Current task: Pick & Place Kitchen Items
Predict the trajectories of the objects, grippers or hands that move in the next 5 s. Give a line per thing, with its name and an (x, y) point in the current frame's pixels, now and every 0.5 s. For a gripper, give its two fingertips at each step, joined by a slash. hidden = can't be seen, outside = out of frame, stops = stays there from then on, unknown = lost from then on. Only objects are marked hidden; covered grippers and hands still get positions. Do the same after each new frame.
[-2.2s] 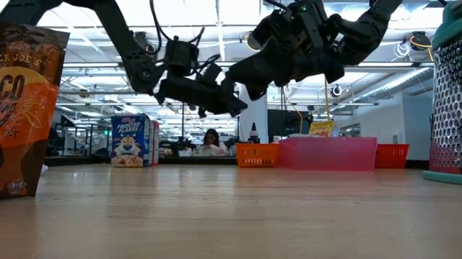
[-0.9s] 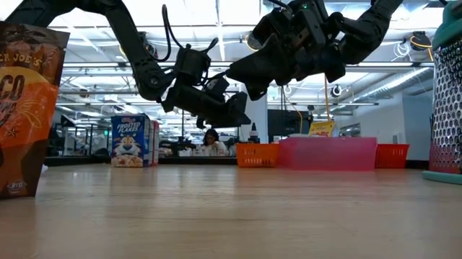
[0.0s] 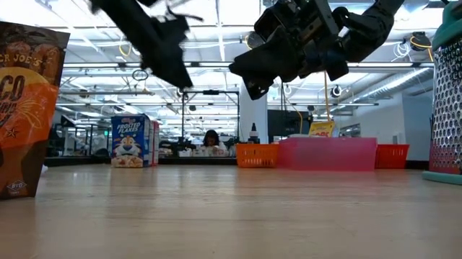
orange taco mix pouch: (6, 109) (6, 109) (12, 109) (23, 109) (33, 109) (79, 99) (149, 82) (205, 71) (204, 81) stops
robot's left gripper: (187, 89)/(194, 88) (121, 63)/(110, 46) (19, 25)/outside outside outside (92, 43)/(92, 43) (163, 54)/(163, 54) (196, 48)/(196, 48) (194, 59)/(194, 59) stops
robot's right gripper: (238, 62)/(234, 67) (238, 62)/(233, 68) (237, 63)/(233, 68) (237, 63)/(233, 68) (237, 63)/(233, 68) (237, 63)/(233, 68) (235, 56)/(231, 61) (231, 49)/(227, 55) (231, 64)/(228, 69) (241, 66)/(237, 71) (235, 56)/(226, 68)

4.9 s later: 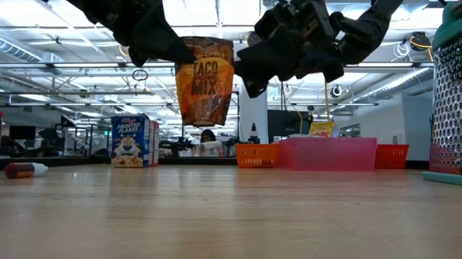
orange taco mix pouch: (204, 81) (209, 74) (209, 73) (210, 75) (223, 82) (269, 89) (318, 99) (349, 109) (362, 123) (360, 124) (353, 132)
robot's left gripper: (195, 59)/(195, 59) (200, 50)/(200, 50) (200, 50)/(200, 50) (200, 51)/(200, 50) (202, 46)/(203, 41) (201, 48)/(202, 42) (201, 50)/(201, 44) (201, 51)/(201, 46) stops
robot's right gripper: (241, 55)/(231, 66) (229, 31)/(221, 42) (224, 35)/(223, 36) (224, 40)/(224, 40) (228, 54)/(228, 54) (274, 65)/(274, 65) (323, 77)/(323, 77) (351, 86)/(351, 86) (365, 101)/(365, 101) (362, 103)/(362, 103) (356, 111)/(356, 111)

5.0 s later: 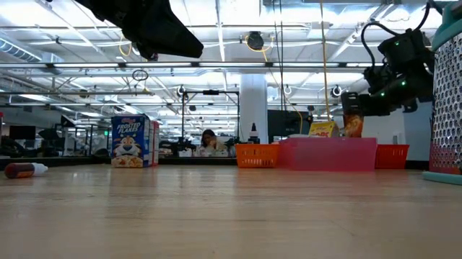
orange taco mix pouch: (353, 132) (353, 136) (352, 140) stops
robot's left gripper: (201, 53)/(202, 48) (201, 53)/(202, 48) (201, 53)/(202, 48) (201, 53)/(202, 49) (201, 53)/(202, 49) (199, 57)/(200, 53) (199, 57)/(200, 53) (199, 57)/(200, 53) (189, 72)/(190, 68) (125, 117)/(128, 114) (58, 140)/(64, 140)
robot's right gripper: (356, 111)/(356, 111) (357, 113)/(357, 113) (356, 115)/(360, 114) (353, 114)/(363, 113) (351, 114)/(362, 113) (324, 102)/(332, 103) (307, 81)/(308, 87) (313, 65)/(308, 74) (318, 59)/(311, 68) stops

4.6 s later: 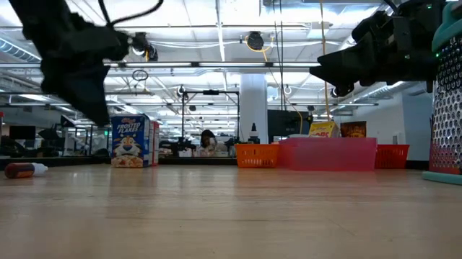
small red bottle with white cap: (25, 170) (25, 170) (25, 170) (25, 170) (24, 170) (23, 170) (41, 163) (86, 143) (156, 96) (193, 66) (204, 58)
robot's left gripper: (107, 125)/(111, 123) (52, 141)/(58, 141) (31, 144)/(37, 145) (22, 156)/(28, 158) (16, 168)/(23, 171) (11, 184)/(17, 187) (19, 182)/(22, 183) (73, 156)/(75, 156) (161, 102)/(162, 100) (202, 64)/(202, 62) (208, 62)/(209, 59)
robot's right gripper: (318, 60)/(311, 69) (318, 61)/(311, 70) (319, 66)/(311, 74) (319, 65)/(311, 73) (319, 65)/(311, 73) (319, 65)/(311, 73) (319, 65)/(311, 73) (318, 66)/(311, 74) (318, 65)/(311, 73) (316, 67)/(310, 75) (312, 51)/(306, 60)

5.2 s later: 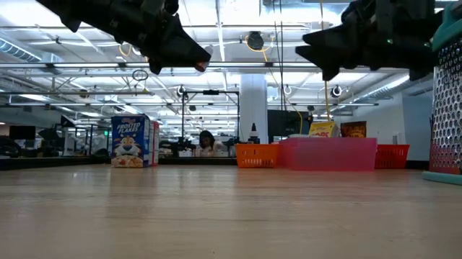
small red bottle with white cap: (204, 59) (205, 57) (206, 55) (205, 57) (204, 58) (204, 58) (209, 73) (218, 93) (230, 107) (243, 121) (246, 136)
robot's left gripper: (208, 61)/(210, 58) (209, 59)/(210, 56) (210, 56)/(211, 53) (209, 58)/(210, 55) (209, 58)/(210, 55) (209, 58)/(210, 55) (207, 64)/(209, 57) (203, 70)/(207, 63) stops
robot's right gripper: (303, 40)/(297, 50) (262, 37)/(257, 48) (230, 35)/(227, 46) (204, 40)/(201, 51) (203, 46)/(202, 49) (203, 48)/(202, 51) (205, 60)/(205, 63) (213, 86)/(213, 88) (230, 114)/(232, 115) (242, 120)/(244, 121) (243, 131)/(245, 131)

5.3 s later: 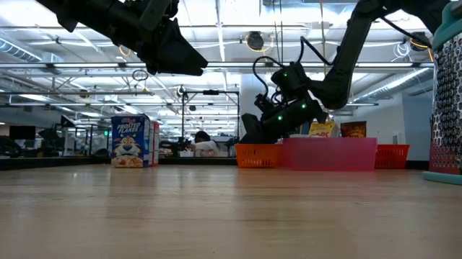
robot's left gripper: (203, 71)/(207, 64) (203, 71)/(207, 64) (203, 71)/(207, 64) (203, 72)/(207, 64) (177, 95)/(183, 91) (128, 119)/(140, 122) (99, 124)/(113, 128) (100, 123)/(114, 128) (101, 121)/(119, 129) (108, 121)/(122, 131) (121, 132)/(127, 136)
robot's right gripper: (242, 143)/(244, 143) (240, 142)/(244, 142) (240, 142)/(243, 142) (234, 131)/(237, 132) (218, 118)/(220, 120) (210, 114)/(212, 116) (208, 109)/(209, 111) stops

